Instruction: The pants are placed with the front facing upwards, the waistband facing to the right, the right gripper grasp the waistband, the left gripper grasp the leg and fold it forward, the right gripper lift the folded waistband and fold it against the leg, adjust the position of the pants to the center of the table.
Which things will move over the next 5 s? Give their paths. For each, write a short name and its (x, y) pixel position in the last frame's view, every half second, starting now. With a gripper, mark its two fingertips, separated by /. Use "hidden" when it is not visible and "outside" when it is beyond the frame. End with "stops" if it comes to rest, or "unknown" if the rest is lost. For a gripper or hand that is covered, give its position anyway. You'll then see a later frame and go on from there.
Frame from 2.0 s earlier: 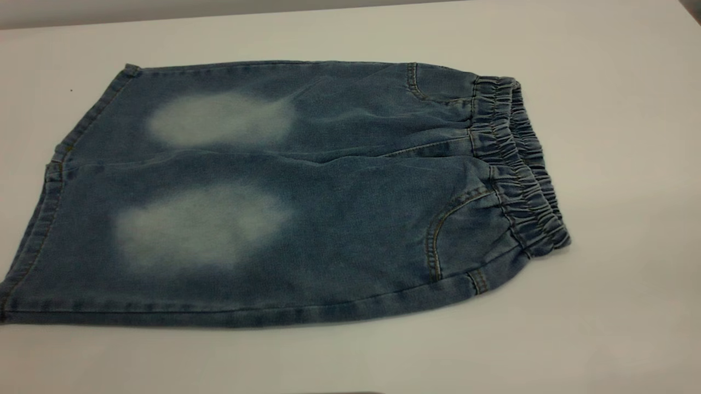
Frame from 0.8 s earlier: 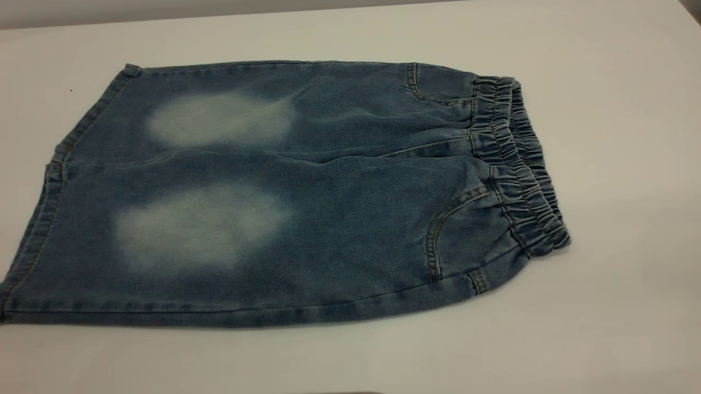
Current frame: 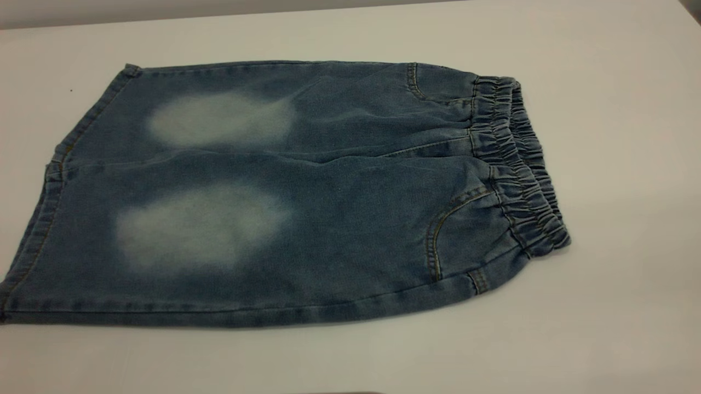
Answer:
robot's left gripper: outside outside outside outside/(37, 114) (42, 126)/(83, 133) (86, 125)/(126, 136) (86, 124)/(126, 135) (86, 123)/(126, 134) stops
robot's right gripper: outside outside outside (556, 171)/(602, 203) (525, 217)/(567, 245) (513, 227)/(554, 254) (491, 197)/(526, 225) (491, 190)/(524, 214) (492, 185)/(526, 209) (501, 201)/(536, 224) (491, 221)/(514, 238)

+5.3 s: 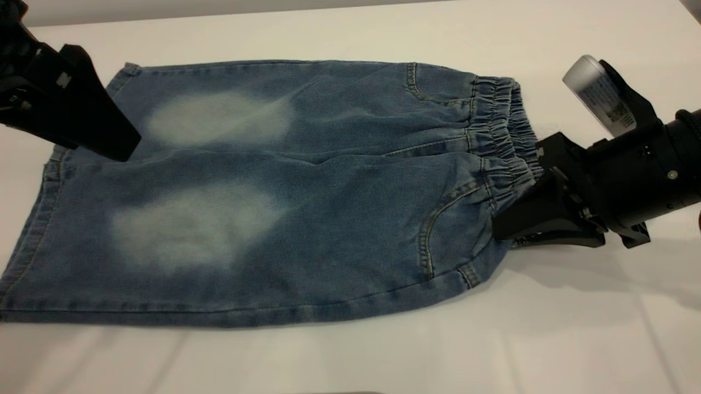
blue denim pants: (276, 194) (275, 194) (275, 194) (274, 194) (274, 194) (274, 194) (274, 194) (271, 192) (283, 172) (296, 148) (316, 136)
robot's left gripper: (86, 118)/(127, 129) (86, 123)/(126, 134) (86, 124)/(126, 135) (50, 155)/(83, 179) outside (8, 262)/(29, 299) (25, 263)/(45, 299) (37, 285)/(43, 293) (35, 248)/(38, 250) (3, 86)/(6, 88) (96, 20)/(99, 22)
robot's right gripper: (496, 224)/(498, 225) (491, 219)/(498, 225) (481, 197)/(501, 212) (489, 203)/(491, 205) (489, 203)/(491, 205) (489, 203)/(491, 205) (489, 203)/(492, 205) (485, 199)/(487, 201) (509, 198)/(511, 200) (540, 150)/(541, 155) (542, 90)/(543, 95)

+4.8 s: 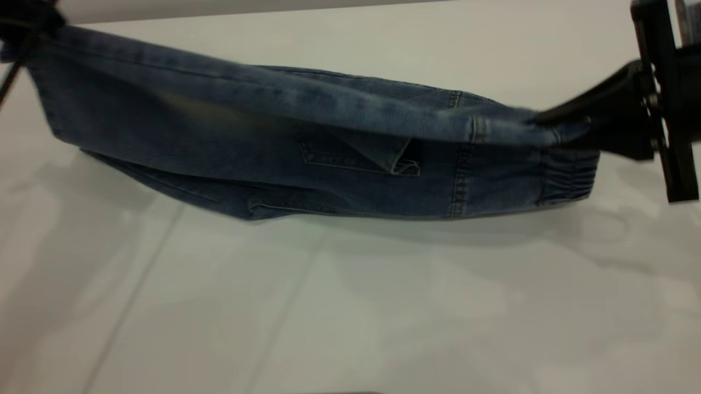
blue denim pants: (301, 137) (331, 135) (345, 130) (347, 128) (346, 127) (347, 124) (357, 125) (368, 126) (353, 129) (331, 133) (314, 136)
robot's left gripper: (44, 20)/(47, 22) (143, 29)/(146, 31) (172, 33)/(190, 39) (159, 26)/(184, 33) (192, 41)/(215, 53) (222, 63)/(244, 74) (317, 131)/(336, 144) (390, 140)/(410, 154) outside outside outside
robot's right gripper: (541, 122)/(542, 127) (539, 84)/(540, 89) (535, 54)/(539, 78) (515, 57)/(528, 100) (519, 150)/(552, 189) (531, 139)/(537, 147) (538, 23)/(541, 28) outside outside (298, 21)/(304, 21) (259, 84)/(298, 82)

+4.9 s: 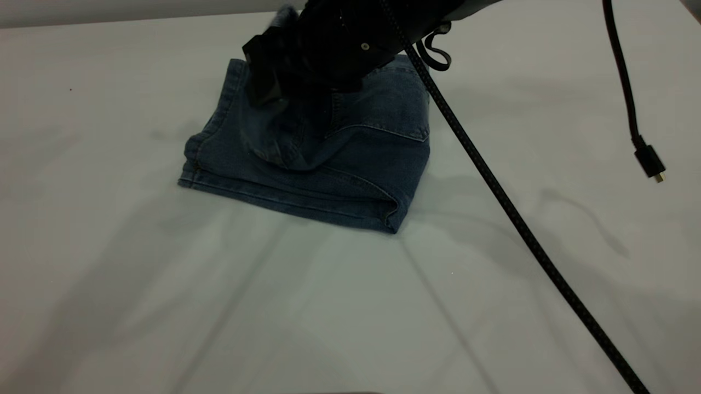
blue denim pants: (314, 136) (314, 135) (314, 135) (313, 135) (312, 135) (307, 135) (299, 134) (299, 134) (301, 146) (313, 155) (329, 162)
robot's left gripper: outside outside outside (314, 24)/(330, 30) (320, 99)/(336, 109) (259, 56)/(278, 67) (314, 17)/(334, 26) (284, 72)/(303, 80) (287, 140)/(307, 145) (317, 169)/(338, 170) outside
robot's right gripper: (262, 86)/(287, 84) (291, 65)/(337, 65) (373, 61)/(412, 56) outside outside outside outside outside outside outside outside

